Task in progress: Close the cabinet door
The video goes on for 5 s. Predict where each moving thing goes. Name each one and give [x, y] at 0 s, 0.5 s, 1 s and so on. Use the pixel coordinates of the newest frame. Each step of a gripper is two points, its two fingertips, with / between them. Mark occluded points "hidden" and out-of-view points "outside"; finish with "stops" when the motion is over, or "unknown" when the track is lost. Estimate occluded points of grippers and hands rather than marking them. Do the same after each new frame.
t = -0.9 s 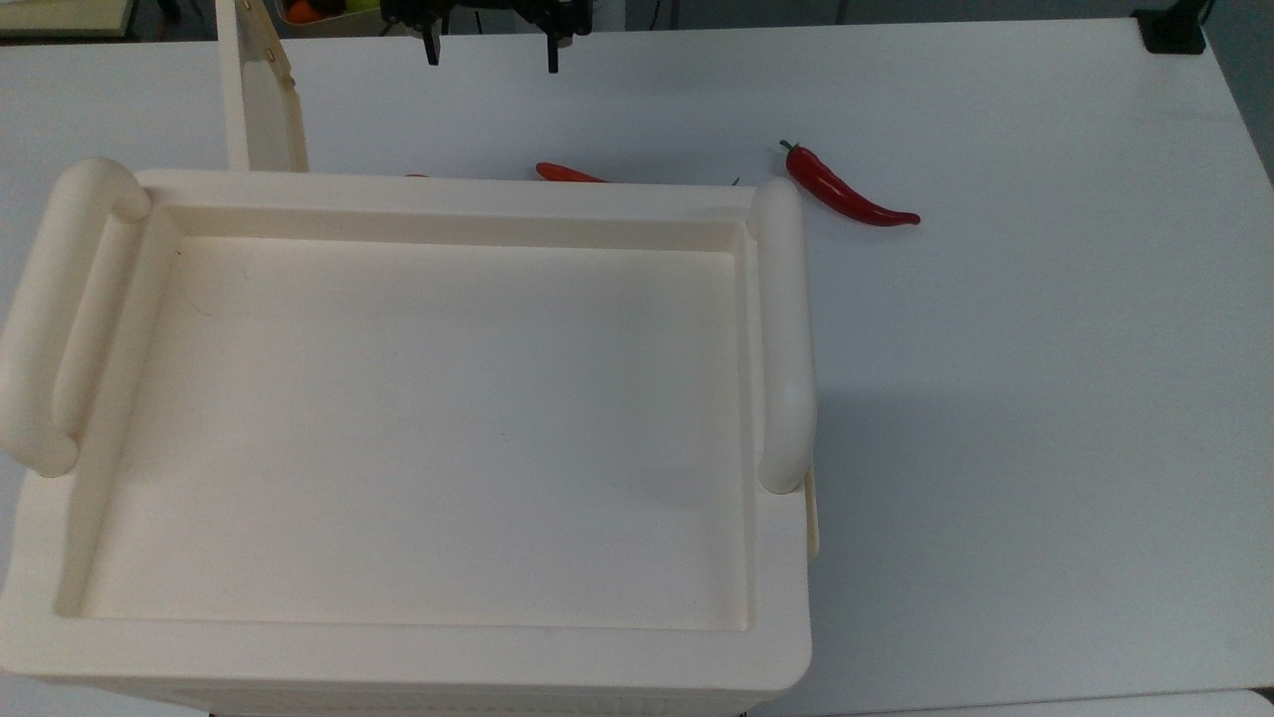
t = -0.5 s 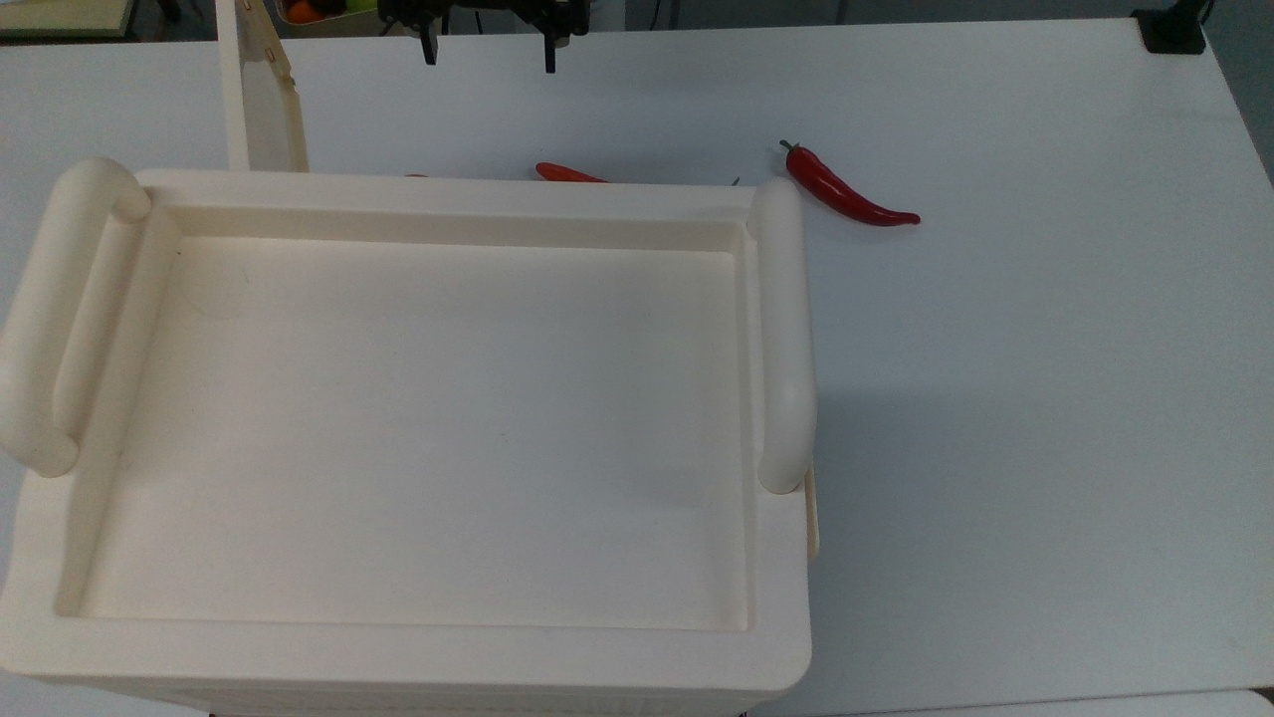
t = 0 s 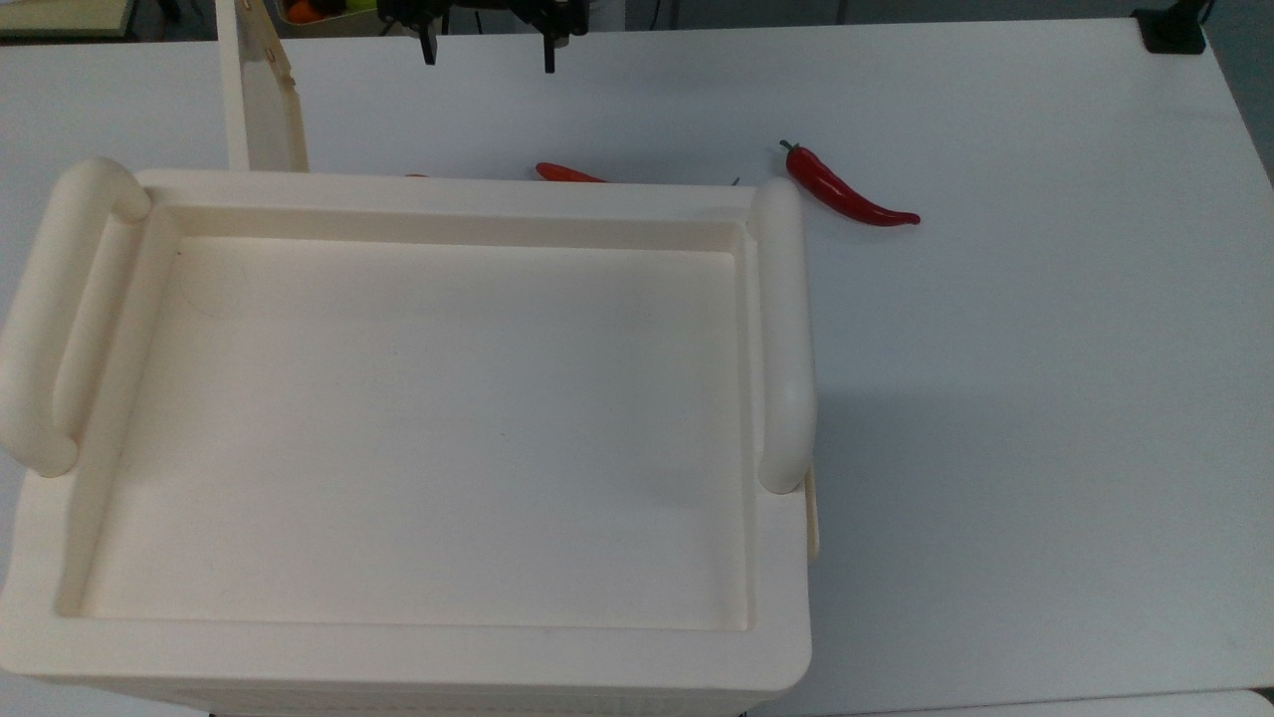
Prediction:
cream cabinet door: [267, 120] [267, 120] [267, 120] [267, 120] [267, 120] [267, 120] [267, 120] [267, 120] [286, 120] [362, 134] [502, 180]
gripper: [439, 70]/[546, 76] [468, 83]/[519, 85] [493, 85]/[494, 85] [475, 56]/[476, 56] outside outside outside [71, 46]/[72, 46] [194, 86]/[194, 86] [287, 109]/[288, 110] [430, 167]/[431, 167]

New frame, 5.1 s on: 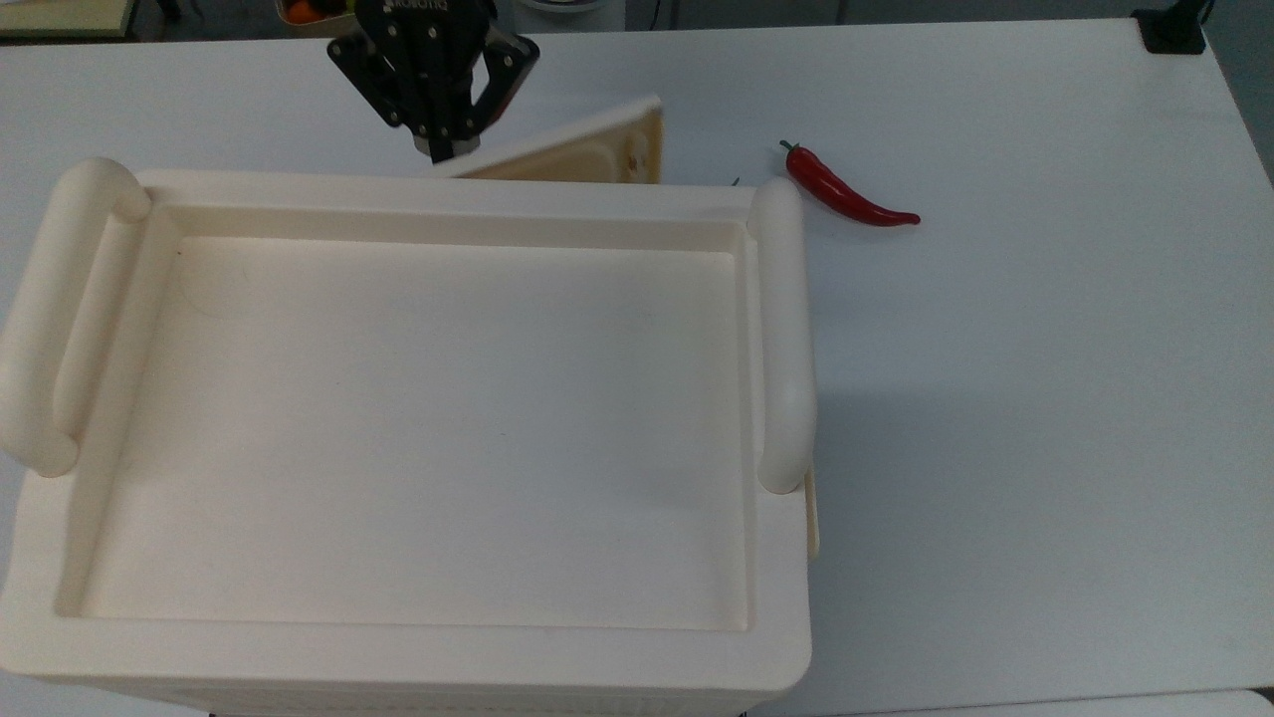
gripper: [450, 192]/[451, 192] [456, 257]/[457, 257] [462, 242]/[463, 242] [492, 136]/[493, 136] [454, 54]/[455, 54] [457, 58]/[460, 58] [440, 60]/[484, 59] [401, 47]/[510, 47] stops

